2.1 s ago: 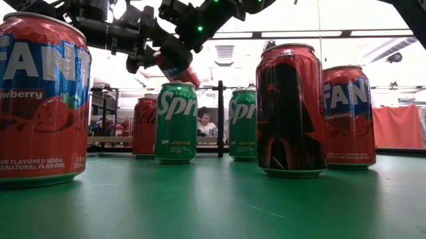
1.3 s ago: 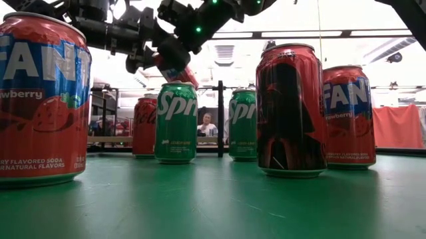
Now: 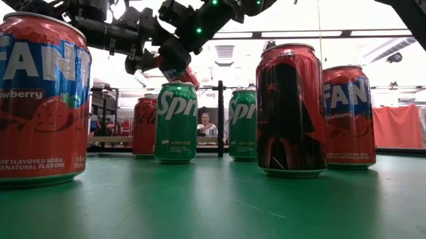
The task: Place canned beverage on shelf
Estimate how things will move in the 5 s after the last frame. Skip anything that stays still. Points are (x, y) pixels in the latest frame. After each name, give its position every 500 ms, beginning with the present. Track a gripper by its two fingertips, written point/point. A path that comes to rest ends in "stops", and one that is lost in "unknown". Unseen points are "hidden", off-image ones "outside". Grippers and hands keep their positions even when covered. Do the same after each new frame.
red strawberry Fanta can: (178, 71) (178, 71) (178, 72) (178, 72) (178, 72) (177, 73) (178, 74) (180, 80) (176, 69) (171, 55) (166, 40)
robot's left gripper: (172, 62)/(182, 45) (171, 63)/(180, 50) (171, 63)/(180, 51) (171, 63)/(180, 50) (172, 63)/(180, 51) (171, 64)/(179, 53) (171, 65)/(179, 54) (168, 54)/(177, 42) (156, 40)/(162, 29) (153, 46)/(154, 37) (162, 56)/(165, 47)
robot's right gripper: (163, 67)/(173, 57) (163, 67)/(173, 57) (162, 67)/(172, 57) (162, 67)/(172, 58) (162, 69)/(173, 59) (162, 71)/(174, 65) (162, 73)/(174, 67) (164, 76)/(177, 71) (166, 59)/(179, 56) (164, 38)/(178, 43) (157, 21)/(171, 31)

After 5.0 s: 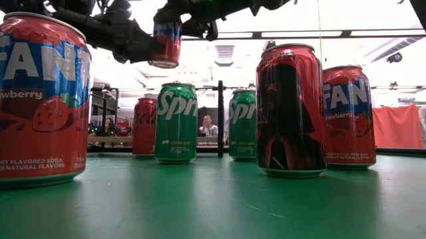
red strawberry Fanta can: (166, 40) (169, 42) (169, 42) (169, 42) (168, 42) (167, 42) (167, 42) (167, 42) (167, 41) (160, 47) (144, 42)
robot's left gripper: (162, 56)/(165, 47) (167, 57)/(171, 50) (166, 56)/(169, 49) (166, 57)/(170, 49) (168, 49)/(173, 37) (173, 53)/(177, 44) (172, 53)/(176, 45) (172, 54)/(177, 45) (172, 53)/(177, 44) (163, 60)/(169, 53) (149, 52)/(153, 46)
robot's right gripper: (157, 21)/(171, 31) (157, 23)/(171, 33) (157, 24)/(171, 33) (157, 26)/(171, 35) (157, 23)/(171, 32) (156, 22)/(170, 32) (157, 25)/(171, 34) (157, 27)/(171, 36) (156, 28)/(174, 39) (166, 11)/(183, 24) (156, 4)/(171, 16)

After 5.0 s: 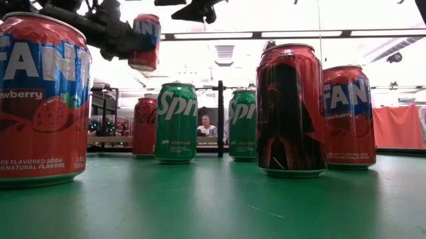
red strawberry Fanta can: (144, 42) (131, 61) (120, 78) (118, 92) (118, 95) (117, 100) (116, 105) (116, 107) (115, 108) (111, 112) (109, 112)
robot's left gripper: (149, 52)/(153, 46) (131, 67)/(139, 63) (117, 88)/(129, 86) (116, 100)/(129, 99) (117, 104)/(130, 103) (115, 108)/(128, 106) (114, 114)/(128, 114) (113, 114)/(128, 114) (114, 115)/(128, 115) (112, 115)/(130, 115) (114, 109)/(132, 108)
robot's right gripper: (156, 4)/(171, 16) (154, 8)/(169, 20) (154, 9)/(169, 20) (154, 10)/(169, 21) (151, 17)/(167, 28) stops

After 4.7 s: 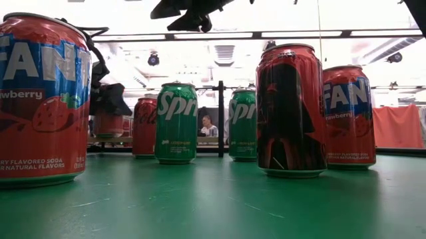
robot's left gripper: (113, 114)/(130, 113) (113, 106)/(132, 105) (113, 98)/(132, 99) (114, 92)/(133, 91) (134, 70)/(144, 64) (97, 81)/(97, 80) (105, 99)/(105, 99) (102, 105)/(102, 105) (119, 78)/(119, 78) (114, 90)/(114, 90) (104, 88)/(104, 88)
robot's right gripper: (151, 17)/(167, 28) (151, 17)/(167, 28) (150, 16)/(166, 28) (150, 14)/(166, 26) (159, 9)/(173, 20) (223, 8)/(227, 19) (255, 31)/(255, 32) (255, 48)/(255, 48) stops

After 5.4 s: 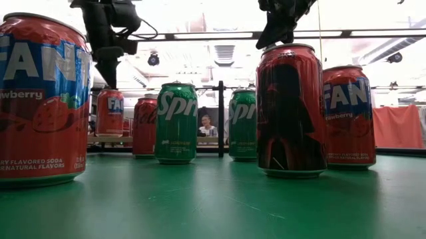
red strawberry Fanta can: (110, 113) (105, 113) (103, 113) (102, 113) (100, 113) (99, 113) (97, 113) (95, 113) stops
robot's left gripper: (114, 89)/(114, 89) (104, 90)/(104, 90) (103, 88)/(103, 88) (106, 90)/(106, 90) (102, 87)/(102, 87) (96, 88)/(96, 88) (98, 80)/(98, 80) (93, 88)/(93, 88) (91, 87)/(91, 87) (90, 88)/(90, 88) (86, 88)/(86, 88)

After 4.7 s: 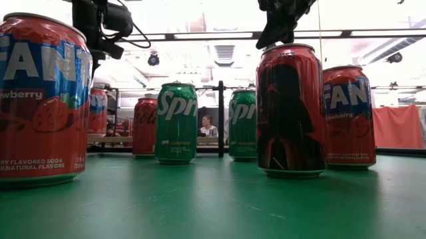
robot's left gripper: (87, 90)/(87, 90) (87, 88)/(87, 88) (110, 83)/(110, 83) (101, 94)/(101, 94) (97, 89)/(97, 89) (103, 74)/(103, 74) (94, 88)/(94, 88) (95, 89)/(95, 89) (112, 74)/(112, 74) (138, 41)/(138, 41) (154, 40)/(154, 40)
robot's right gripper: (255, 48)/(255, 48) (255, 48)/(255, 48) (255, 48)/(255, 48) (255, 48)/(255, 48) (255, 48)/(255, 48) (255, 48)/(255, 48) (255, 48)/(255, 48) (255, 48)/(255, 48) (255, 47)/(255, 47) (240, 26)/(240, 26) (227, 31)/(227, 31)

